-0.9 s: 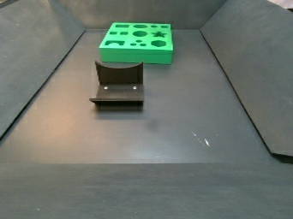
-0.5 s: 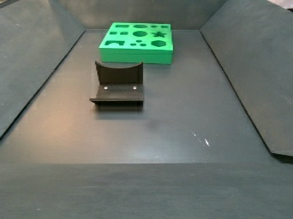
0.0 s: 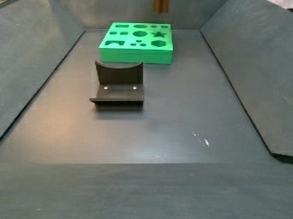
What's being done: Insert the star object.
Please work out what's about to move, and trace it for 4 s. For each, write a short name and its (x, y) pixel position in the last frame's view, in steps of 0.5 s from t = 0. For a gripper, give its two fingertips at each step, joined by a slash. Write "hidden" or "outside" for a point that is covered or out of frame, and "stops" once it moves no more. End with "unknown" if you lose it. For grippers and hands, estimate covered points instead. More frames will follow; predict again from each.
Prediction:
brown star peg: (161, 2) (162, 12) (159, 18) (159, 20) (159, 19) (158, 19) (160, 19) (160, 23) (158, 32)
robot gripper: outside (153, 5)/(168, 9) (150, 11)/(164, 15) (151, 13)/(165, 17) (151, 12)/(165, 16) (149, 13)/(164, 17) (151, 13)/(166, 17) (151, 17)/(166, 21) (150, 27)/(164, 31)

